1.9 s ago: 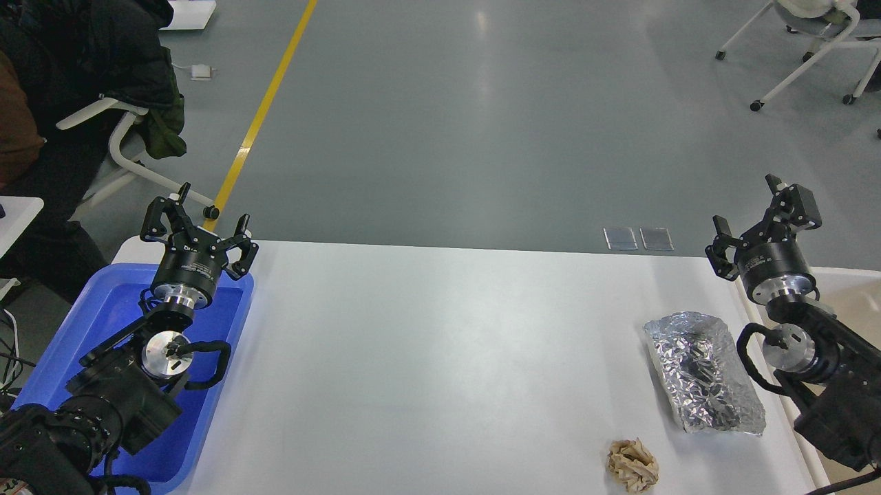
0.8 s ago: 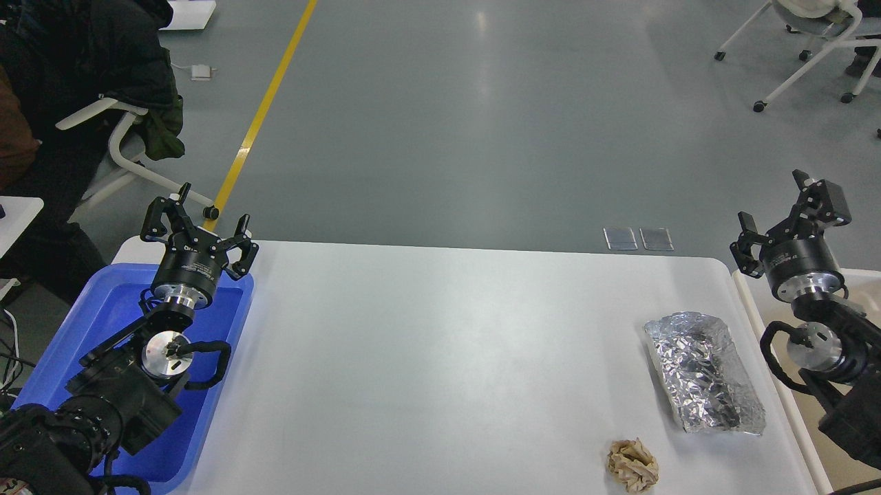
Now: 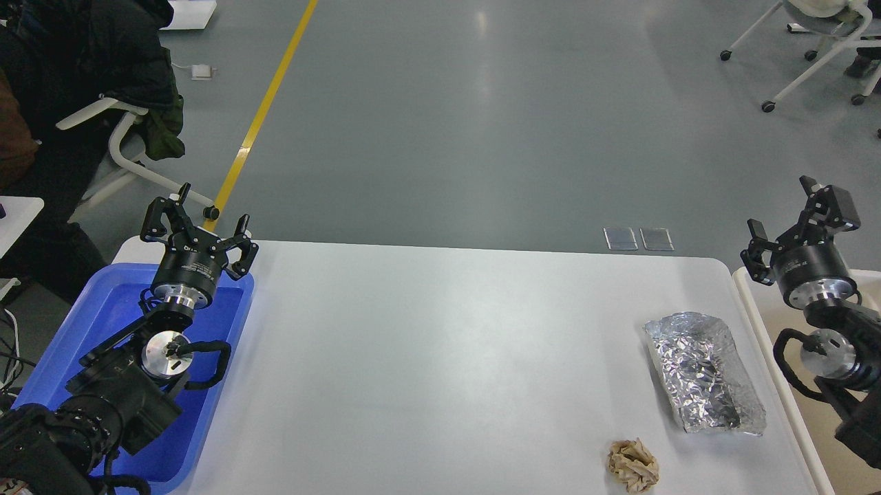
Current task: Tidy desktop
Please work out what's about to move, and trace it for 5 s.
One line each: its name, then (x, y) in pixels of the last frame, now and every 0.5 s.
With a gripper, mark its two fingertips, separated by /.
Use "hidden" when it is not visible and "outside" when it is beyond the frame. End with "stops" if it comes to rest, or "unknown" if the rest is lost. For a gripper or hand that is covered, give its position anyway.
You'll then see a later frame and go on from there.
crumpled aluminum foil tray: (702, 373) (702, 373) (702, 373) (702, 373) (702, 373) (702, 373) (702, 373) (702, 373) (700, 373) (691, 346) (708, 264)
robot's right gripper: (816, 177)/(766, 215) (803, 172)/(792, 219) (740, 239)/(785, 251) (732, 312)/(779, 298) (720, 346)/(763, 332) (711, 358)/(750, 347) (711, 354)/(732, 349) (714, 360)/(717, 359) (714, 363)/(714, 363) (710, 330)/(710, 330) (725, 254)/(725, 254)

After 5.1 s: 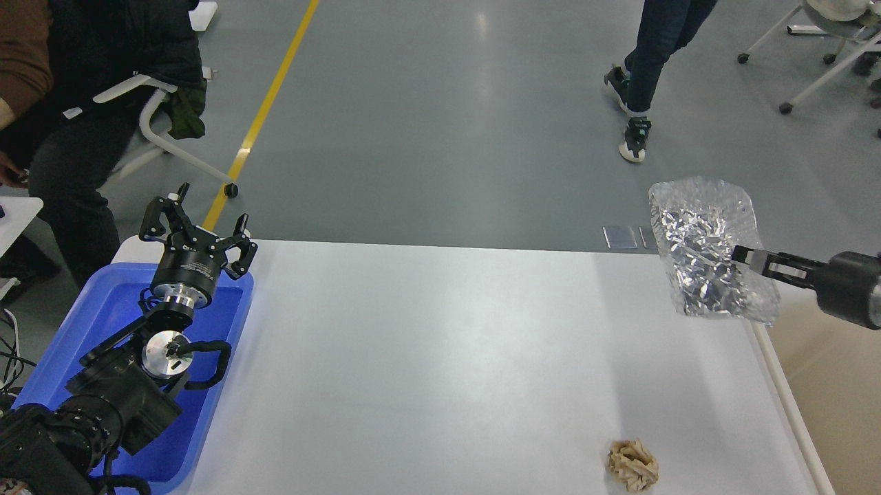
crumpled aluminum foil tray: (712, 249) (786, 160) (858, 165) hidden (872, 287) (856, 335) (843, 378) hidden hidden hidden hidden
robot's right gripper: (731, 239)/(731, 239) (799, 154)/(799, 154) outside outside outside outside outside outside outside outside/(844, 78) (797, 122)/(744, 166)

